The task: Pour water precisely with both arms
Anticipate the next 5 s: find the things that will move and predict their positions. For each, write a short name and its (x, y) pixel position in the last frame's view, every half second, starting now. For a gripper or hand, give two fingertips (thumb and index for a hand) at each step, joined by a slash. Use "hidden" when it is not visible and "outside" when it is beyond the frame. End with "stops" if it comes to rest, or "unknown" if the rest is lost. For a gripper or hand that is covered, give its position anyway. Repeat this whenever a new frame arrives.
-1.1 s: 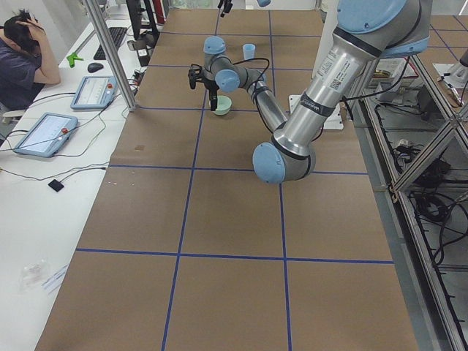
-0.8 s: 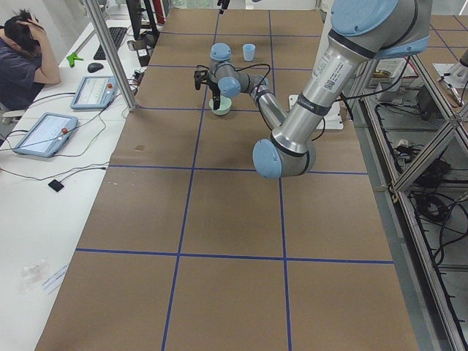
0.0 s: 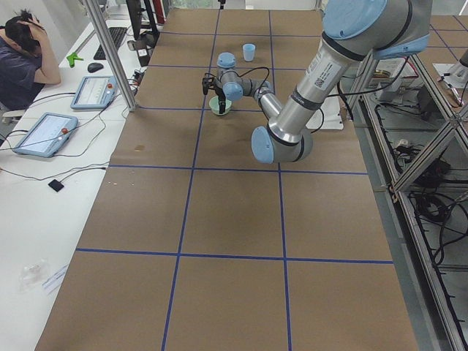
pale green bowl: (220, 105) (220, 105) (220, 105) (220, 105) (218, 105) (208, 105) (205, 121) (207, 149) (209, 178) (220, 182) (231, 181)
robot's left gripper: (221, 113)/(220, 100) (221, 116)/(220, 105) (221, 117)/(221, 110) (221, 115)/(221, 112) (221, 111)/(221, 111) (210, 107)/(210, 107) (196, 132)/(196, 132) (198, 171)/(198, 170) (209, 193)/(209, 193) (216, 190)/(216, 190) (235, 189)/(235, 189)
robot's right gripper: (223, 9)/(221, 2) (225, 9)/(223, 3) (225, 10)/(223, 4) (224, 10)/(223, 4) (224, 10)/(223, 4) (225, 7)/(224, 2) (230, 8)/(229, 2) stops

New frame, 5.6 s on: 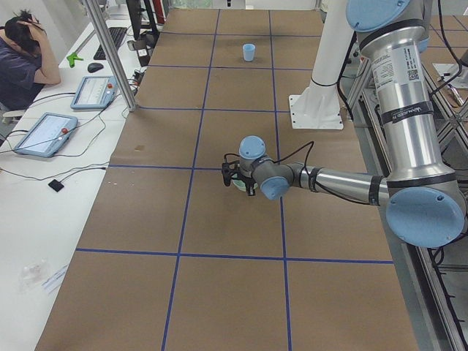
person's hand: (30, 34)/(18, 21) (30, 34)/(18, 21) (30, 34)/(18, 21) (30, 34)/(18, 21) (30, 34)/(18, 21) (30, 34)/(18, 21) (26, 35)/(15, 22) (20, 37)/(10, 25) (21, 34)/(16, 23) stops
robot's left gripper: (248, 190)/(248, 190) (250, 191)/(250, 191) (252, 191)/(251, 191) (251, 197)/(250, 186) (251, 195)/(249, 176) (230, 201)/(233, 183) (202, 211)/(209, 192) (194, 245)/(202, 222) (192, 253)/(201, 229) (195, 244)/(203, 220) (196, 244)/(204, 220)

